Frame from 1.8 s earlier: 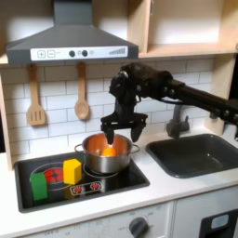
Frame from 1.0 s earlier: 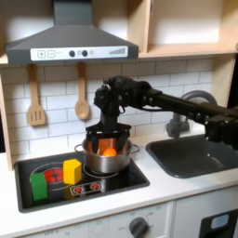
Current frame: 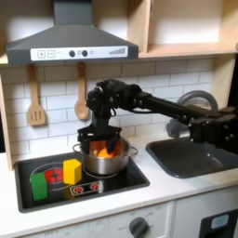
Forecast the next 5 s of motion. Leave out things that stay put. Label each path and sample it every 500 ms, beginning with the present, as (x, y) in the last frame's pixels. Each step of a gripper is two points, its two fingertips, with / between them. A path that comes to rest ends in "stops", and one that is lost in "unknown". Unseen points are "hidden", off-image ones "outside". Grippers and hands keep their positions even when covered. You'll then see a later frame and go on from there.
orange toy carrot: (105, 155) (101, 156) (98, 156) (97, 156) (98, 156) (104, 157) (108, 157) (107, 157) (107, 157) (106, 157) (105, 157)
steel pot: (105, 154) (100, 154) (96, 155) (94, 154) (95, 155) (99, 155) (103, 156) stops
gripper: (85, 151)/(104, 149) (80, 148)/(98, 146) (71, 146)/(90, 144) (74, 149)/(92, 146) (86, 152)/(104, 150) (98, 153)/(116, 151) (100, 153)/(118, 151) (97, 151)/(116, 149) (93, 152)/(111, 150) (91, 155)/(110, 154) (95, 158)/(108, 157)

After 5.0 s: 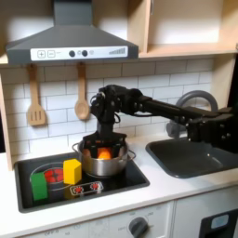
orange toy carrot: (105, 157) (105, 155) (106, 152) (106, 144) (107, 143) (105, 147) (104, 148) (106, 144) (109, 139) (119, 131) (139, 132)
gripper: (95, 158)/(108, 157) (95, 158)/(108, 157) (96, 151)/(109, 149) (97, 140)/(109, 138) (97, 140)/(110, 137) (95, 141)/(108, 138) (94, 145)/(107, 143) (97, 142)/(109, 140) (99, 135)/(112, 133) (108, 125)/(121, 122) (129, 128)/(142, 125)

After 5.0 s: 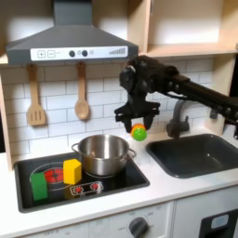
orange toy carrot: (139, 132) (146, 135) (152, 140) (154, 146) (153, 150) (152, 155) (152, 162) stops
gripper: (129, 128)/(142, 125) (138, 133)/(150, 130) (142, 136)/(154, 133) (144, 143)/(155, 140) (142, 147)/(153, 145) (140, 152)/(151, 149) (142, 158)/(152, 156) (142, 159)/(152, 156) (137, 161)/(154, 157) (135, 147)/(152, 143) (133, 130)/(151, 126)

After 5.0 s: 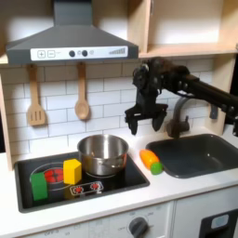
gripper: (133, 130)/(151, 126) (123, 130)/(142, 127) (114, 128)/(133, 124) (111, 128)/(131, 125) (111, 128)/(131, 125) (111, 128)/(131, 125) (111, 128)/(131, 125) (113, 128)/(133, 125) (129, 138)/(149, 134) (152, 149)/(174, 145) (170, 158)/(194, 154)

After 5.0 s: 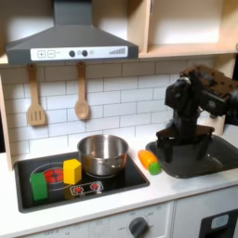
gripper: (170, 158)/(194, 154) (174, 161)/(199, 158) (165, 160)/(190, 161) (164, 160)/(189, 160) (164, 160)/(189, 160) (164, 160)/(189, 160) (170, 153)/(195, 155) (195, 154)/(221, 157) (226, 161)/outside (227, 158)/outside (227, 158)/outside

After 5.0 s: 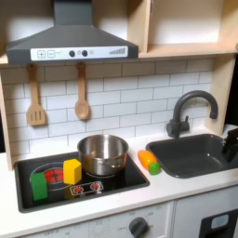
white microwave door: hidden hidden hidden hidden hidden hidden (236, 46) (228, 41) (213, 33) (202, 26) (202, 26)
gripper: (227, 158)/outside (227, 157)/outside (226, 150)/outside (228, 148)/outside (227, 142)/outside (216, 139)/(233, 138) (200, 134)/(216, 132) (190, 130)/(205, 127) (169, 126)/(182, 123) (147, 131)/(159, 127) (142, 131)/(153, 126)

